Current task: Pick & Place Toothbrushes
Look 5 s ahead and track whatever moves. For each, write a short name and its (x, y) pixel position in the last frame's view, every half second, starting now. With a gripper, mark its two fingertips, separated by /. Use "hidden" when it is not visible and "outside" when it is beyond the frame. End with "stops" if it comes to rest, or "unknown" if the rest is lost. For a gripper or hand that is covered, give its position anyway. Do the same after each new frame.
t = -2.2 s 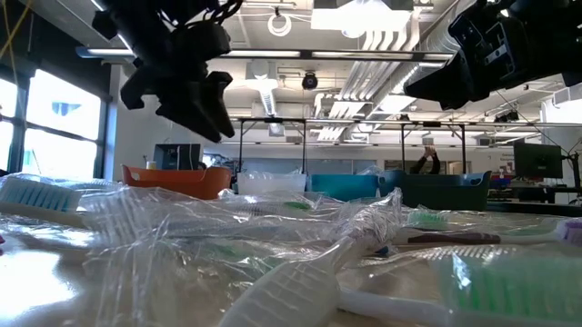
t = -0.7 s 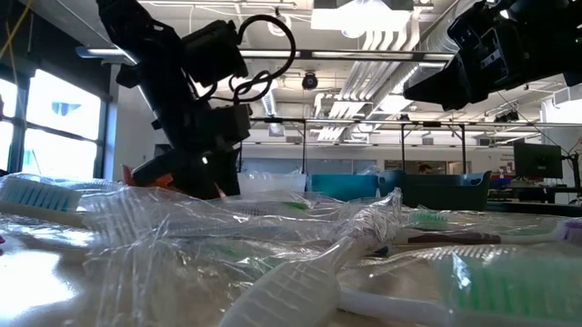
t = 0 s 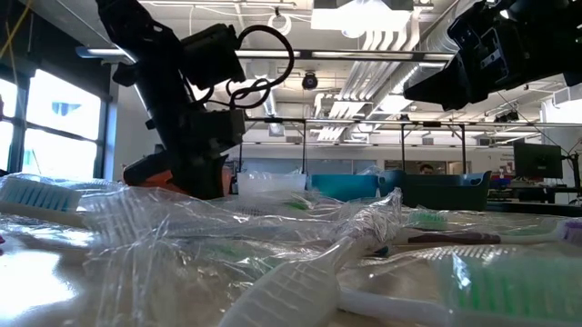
wrapped white toothbrush: (246, 201) (246, 201) (246, 201) (253, 137) (263, 97) (270, 101) (274, 128) (276, 151) (276, 160) hidden hidden
robot's left gripper: (218, 213)/(217, 214) (217, 213)/(217, 213) (216, 210)/(216, 210) (218, 151)/(218, 151) (241, 105)/(241, 105) (262, 108)/(262, 108) (267, 143)/(267, 143) (269, 161)/(269, 161) (266, 172)/(266, 172) stops

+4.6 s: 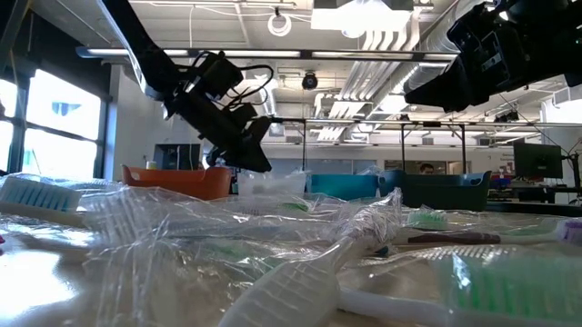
robot's left gripper: (263, 171)/(269, 170) (265, 169)/(270, 168) (263, 173)/(268, 171) (262, 173)/(268, 172) (270, 166)/(276, 165) (272, 145)/(277, 144) (271, 147)/(276, 146) (268, 151)/(273, 151) (268, 155)/(273, 155) (270, 158)/(275, 156) (288, 139)/(290, 137)

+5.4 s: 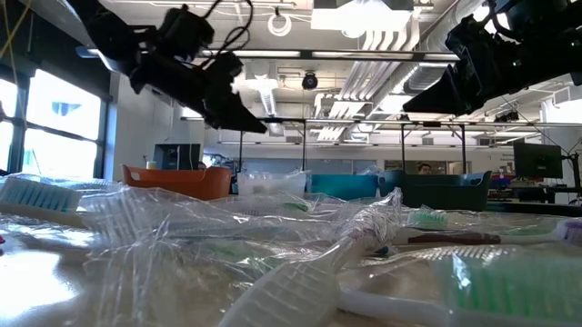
robot's left gripper: (264, 130)/(264, 130) (230, 112)/(230, 112) (209, 105)/(209, 105) (204, 114)/(204, 114) (199, 125)/(198, 125) stops
robot's right gripper: (404, 107)/(404, 107) (404, 107)/(404, 107) (404, 106)/(404, 106) (398, 84)/(398, 84) (380, 71)/(380, 71) (382, 138)/(382, 138) (392, 170)/(392, 170) (395, 171)/(395, 171) (387, 168)/(387, 168) (373, 153)/(373, 153) (351, 114)/(351, 114)

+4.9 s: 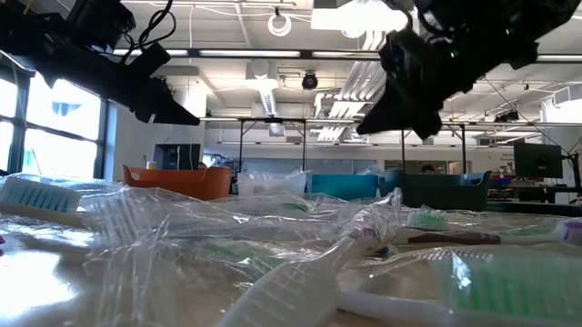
robot's right gripper: (358, 130)/(358, 130) (376, 126)/(376, 126) (395, 158)/(395, 158) (400, 190)/(400, 190) (406, 194)/(409, 193) (429, 208)/(427, 205) (404, 201)/(401, 201) (402, 210)/(400, 209) (405, 228)/(402, 226) (406, 229)/(404, 227) (407, 229)/(407, 229)

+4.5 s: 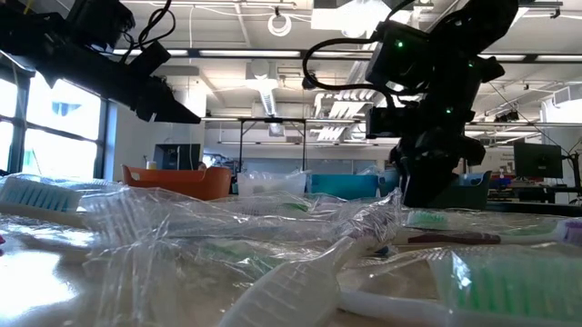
wrapped blue toothbrush: (367, 206) (366, 199) (364, 191) (363, 183) (360, 168) (357, 133) (358, 83) (348, 88) (336, 115) (331, 131) (328, 140)
robot's right gripper: (406, 229)/(404, 227) (407, 229)/(407, 229) (408, 206)/(407, 206) (404, 191)/(404, 191) (401, 185)/(401, 185) (389, 149)/(390, 149) (385, 94)/(386, 94) (368, 95)/(369, 96) (350, 129)/(351, 130) (342, 140)/(343, 140) (340, 145)/(342, 146)

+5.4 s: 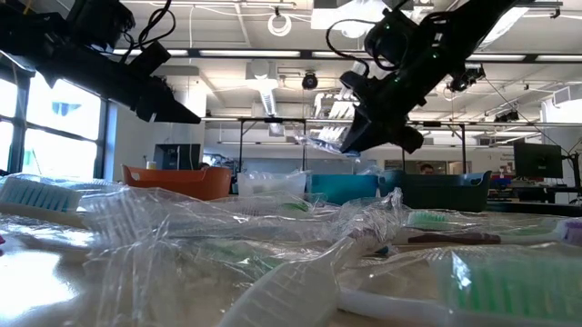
wrapped blue toothbrush: (327, 147) (337, 160) (340, 158) (345, 158) (353, 162) (353, 155) (348, 151) (348, 164) (348, 172) (349, 177) (349, 177)
robot's right gripper: (343, 152)/(344, 153) (354, 162)/(355, 163) (346, 147)/(348, 148) (362, 155)/(363, 156) (367, 158)/(368, 159) (364, 149)/(365, 150) (357, 148)/(358, 149) (359, 160)/(361, 161) (351, 156)/(360, 162) (343, 108)/(346, 113) (353, 87)/(353, 88)

